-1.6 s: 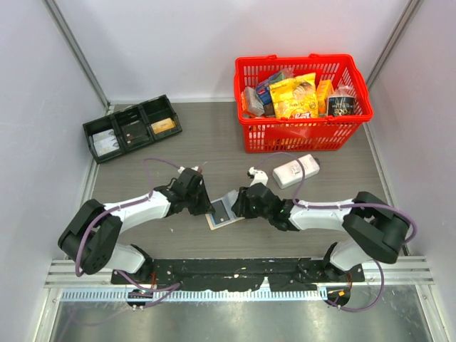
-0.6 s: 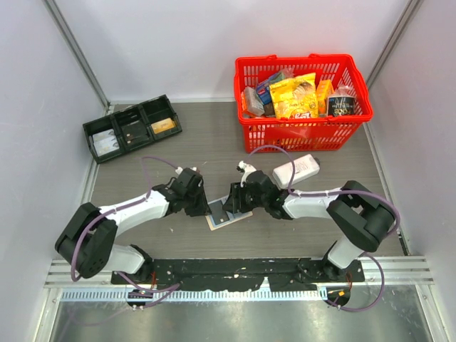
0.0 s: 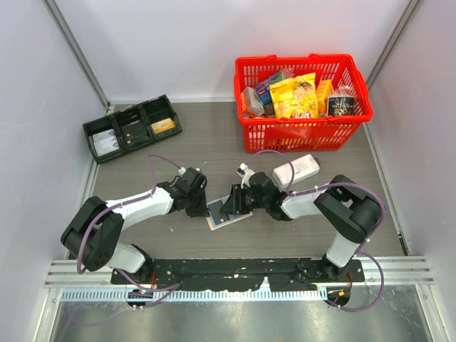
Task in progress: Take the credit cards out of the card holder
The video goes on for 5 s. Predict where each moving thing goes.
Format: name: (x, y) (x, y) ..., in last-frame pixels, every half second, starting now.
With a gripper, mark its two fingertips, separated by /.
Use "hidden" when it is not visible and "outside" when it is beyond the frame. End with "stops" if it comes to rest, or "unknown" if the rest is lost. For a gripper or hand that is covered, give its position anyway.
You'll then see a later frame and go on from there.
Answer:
robot's left gripper: (209, 215)/(209, 215) (209, 215)/(209, 215) (209, 215)/(209, 215) (209, 215)/(209, 215) (209, 215)/(209, 215) (209, 215)/(209, 215) (209, 215)/(209, 215) (209, 215)/(209, 215) (215, 212)/(218, 211) (220, 213)/(220, 213) (218, 213)/(218, 213)
robot's right gripper: (221, 211)/(226, 210) (222, 210)/(223, 210) (227, 211)/(227, 211) (227, 211)/(228, 211) (226, 210)/(228, 210) (224, 210)/(226, 210) (222, 211)/(223, 211) (229, 210)/(230, 210) stops

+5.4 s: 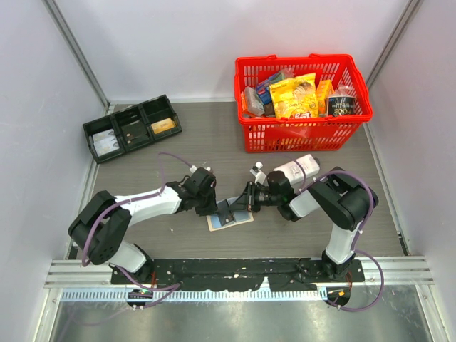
black credit card: (225, 213) (227, 213) (227, 213) (234, 210) (242, 198) (247, 179) (242, 174) (238, 174) (241, 186) (245, 200) (246, 197)
robot's left gripper: (219, 213)/(219, 213) (219, 213)/(219, 213) (219, 214)/(219, 214) (220, 214)/(220, 214) (218, 213)/(219, 213) (216, 189)/(234, 184) (236, 182)/(242, 180) (236, 180)/(236, 180) (236, 188)/(236, 188) (238, 206)/(238, 206) (235, 199)/(241, 208)
robot's right gripper: (229, 209)/(230, 209) (233, 210)/(233, 210) (229, 210)/(230, 210) (236, 206)/(236, 206) (248, 197)/(248, 197) (253, 176)/(253, 176) (246, 173)/(246, 173) (246, 173)/(249, 175) (250, 171)/(260, 161) (252, 200)/(254, 187) (250, 193)/(250, 193)

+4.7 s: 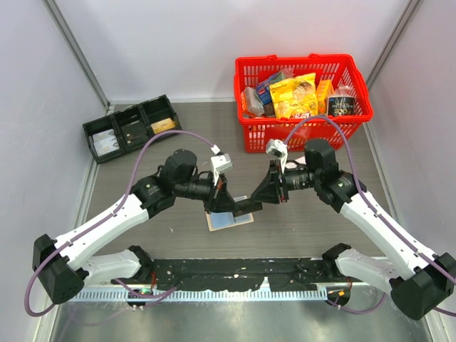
black credit card: (247, 207) (244, 188) (240, 173) (233, 170) (210, 160) (149, 142) (135, 127) (134, 129) (134, 130) (134, 132) hidden
robot's left gripper: (239, 209)/(239, 209) (225, 186)/(240, 196) (226, 181)/(236, 178) (232, 173)/(232, 172) (205, 159)/(205, 159) (146, 146)/(146, 146) (132, 123)/(132, 123) (132, 131)/(132, 131) (134, 135)/(131, 124) (140, 131)/(140, 115) (187, 169)/(201, 160)
robot's right gripper: (251, 199)/(251, 196) (248, 183)/(248, 183) (250, 169)/(250, 169) (246, 168)/(246, 168) (249, 167)/(255, 172) (261, 169)/(280, 172) (267, 171)/(289, 173) (270, 171)/(292, 172) (269, 171)/(292, 172) (256, 176)/(277, 174) (235, 196)/(252, 191)

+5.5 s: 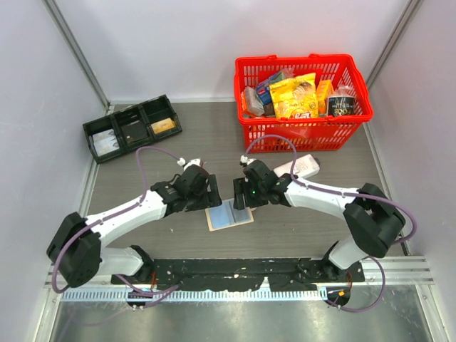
black credit card: (239, 210) (239, 210) (241, 210) (243, 210) (243, 210) (243, 210) (243, 210) (240, 212) (237, 213) (229, 214) (227, 216)
robot's left gripper: (202, 205)/(220, 201) (209, 215)/(219, 213) (212, 219)/(217, 218) (215, 220)/(218, 220) (212, 221)/(217, 220) (211, 215)/(220, 213) (213, 219)/(221, 218) (214, 220)/(220, 218) (214, 220)/(220, 218) (214, 220)/(221, 218) (208, 214)/(217, 213)
robot's right gripper: (235, 207)/(249, 204) (236, 209)/(247, 206) (236, 209)/(246, 207) (227, 213)/(235, 210) (225, 209)/(237, 203) (238, 206)/(251, 202) (238, 209)/(251, 205) (239, 209)/(248, 206) (235, 210)/(246, 207) (229, 211)/(245, 207) (239, 204)/(254, 199)

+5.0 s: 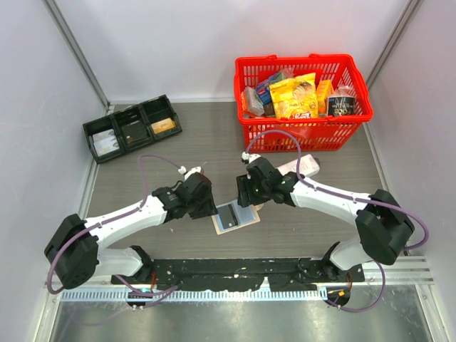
black credit card: (227, 217) (228, 217) (228, 217) (227, 217) (227, 217) (227, 217) (227, 217) (232, 216) (238, 214) (242, 202) (243, 188)
robot's left gripper: (209, 213)/(217, 211) (225, 216)/(225, 216) (222, 219)/(222, 219) (220, 220)/(220, 220) (220, 220)/(220, 220) (220, 221)/(220, 221) (220, 221)/(220, 221) (221, 221)/(221, 221) (221, 221)/(221, 221) (214, 212)/(227, 207) (221, 197)/(232, 190)
robot's right gripper: (239, 203)/(251, 199) (229, 211)/(234, 210) (236, 213)/(239, 213) (233, 209)/(236, 209) (232, 214)/(234, 214) (232, 214)/(233, 214) (232, 214)/(232, 214) (237, 215)/(237, 215) (245, 212)/(245, 212) (248, 200)/(248, 200) (250, 186)/(250, 186)

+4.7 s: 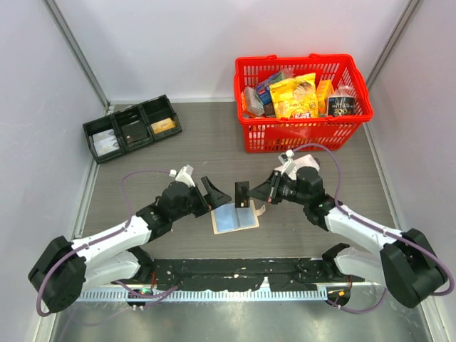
black credit card: (242, 194) (244, 183) (246, 178) (238, 188) (230, 205) (229, 211) (232, 188) (231, 167) (227, 166) (223, 167) (171, 152)
robot's left gripper: (215, 205)/(230, 197) (229, 192)/(236, 187) (241, 183)/(241, 183) (234, 186)/(234, 186) (224, 206)/(224, 206) (222, 210)/(222, 210) (200, 181)/(219, 193) (205, 177)/(216, 173) (219, 168)/(222, 166) (221, 166)/(221, 166) (169, 152)/(169, 152)
robot's right gripper: (249, 193)/(249, 193) (251, 182)/(251, 182) (252, 179)/(252, 179) (247, 176)/(256, 170) (246, 198)/(250, 186) (237, 207)/(237, 206) (242, 188)/(242, 188) (242, 170)/(242, 170) (237, 170)/(237, 170) (235, 170)/(237, 172) (247, 168)/(254, 170)

